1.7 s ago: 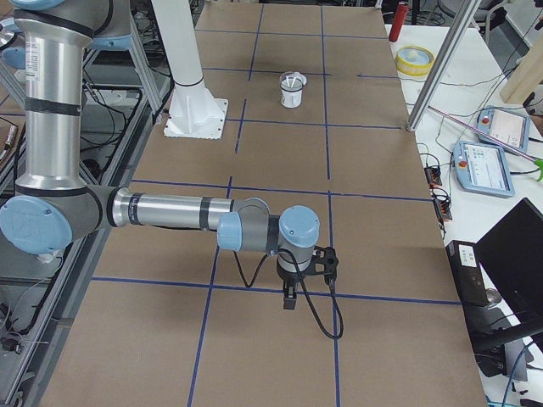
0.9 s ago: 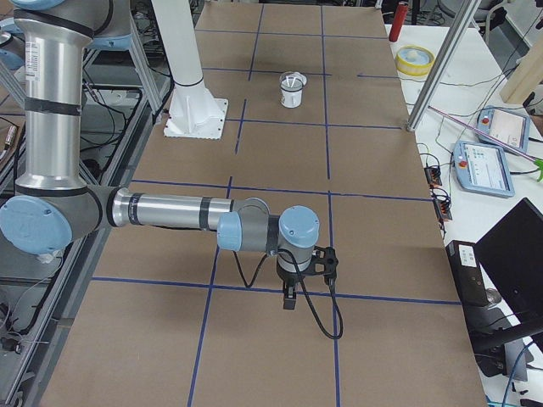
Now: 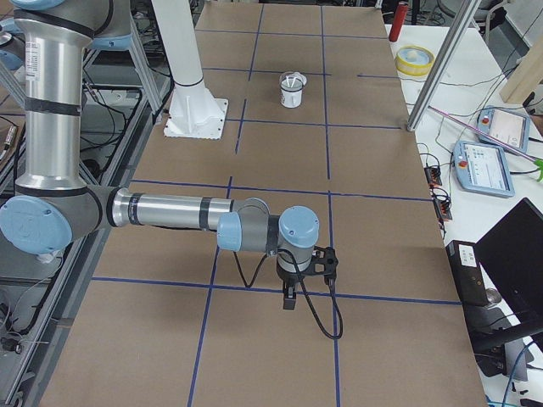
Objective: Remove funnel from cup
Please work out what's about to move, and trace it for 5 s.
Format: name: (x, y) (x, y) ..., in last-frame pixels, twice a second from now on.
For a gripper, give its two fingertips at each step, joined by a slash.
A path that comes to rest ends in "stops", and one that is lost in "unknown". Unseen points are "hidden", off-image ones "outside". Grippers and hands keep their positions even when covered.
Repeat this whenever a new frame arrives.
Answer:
robot's left gripper: outside (331, 6)/(329, 14) (321, 33)/(317, 42) (302, 61)/(298, 71) (296, 69)/(292, 79) (294, 74)/(292, 80) (293, 76)/(292, 81) (293, 78)/(292, 82) (293, 79)/(292, 81) stops

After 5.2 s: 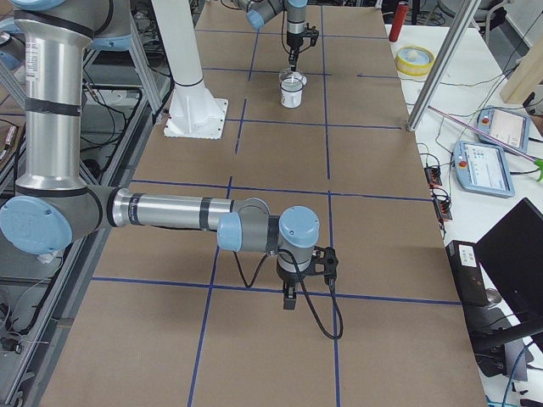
clear glass funnel: (291, 77) (299, 57) (308, 41) (328, 41) (337, 48) (339, 59) (342, 70) (342, 76) stops
robot's left gripper: (292, 73)/(291, 73) (294, 56)/(294, 57) (308, 34)/(307, 35) (327, 36)/(327, 36) (346, 39)/(346, 39) (351, 53)/(351, 53) (343, 65)/(343, 65) (340, 69)/(340, 69) (340, 68)/(339, 70) (339, 62)/(337, 74) (339, 54)/(334, 67)

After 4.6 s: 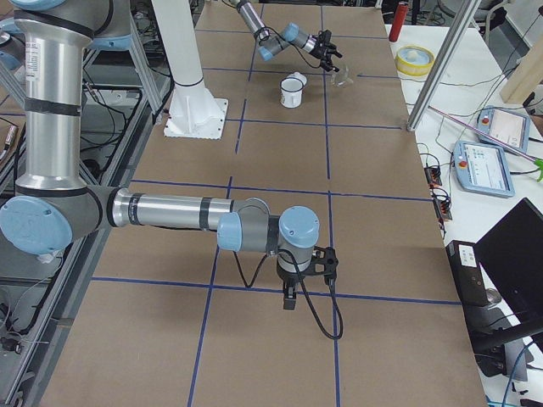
robot's left gripper: (340, 60)/(337, 73) (337, 52)/(332, 64) (326, 50)/(320, 60) (312, 57)/(310, 65) (307, 67)/(307, 76) (303, 70)/(303, 79) (297, 75)/(297, 84) stops

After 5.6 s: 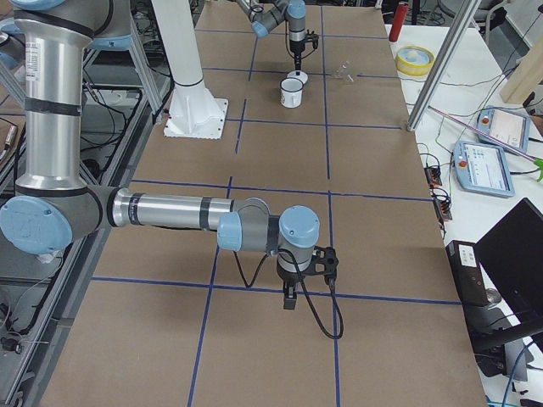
white lid with knob: (298, 77) (298, 65) (296, 68) (294, 71) (292, 74) (293, 76) stops
robot's left gripper: (296, 74)/(296, 78) (298, 60)/(298, 64) (298, 45)/(299, 49) (289, 60)/(290, 63) (291, 71)/(292, 75) (293, 75)/(294, 79) stops

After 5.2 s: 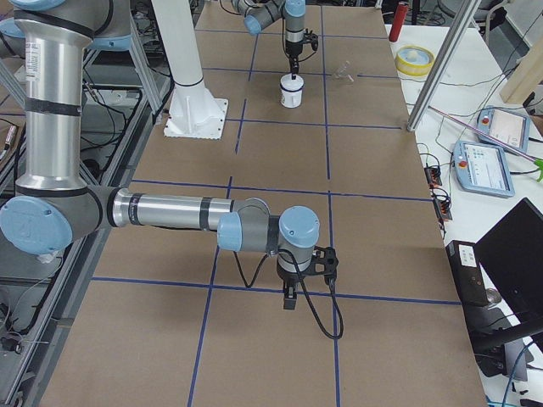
robot's left gripper: (291, 78)/(292, 82) (290, 78)/(291, 82) (289, 80)/(290, 84) (289, 80)/(290, 84) (289, 76)/(291, 85) (289, 70)/(291, 80) (303, 48)/(303, 57) (324, 19)/(322, 28) outside/(325, 5) outside outside

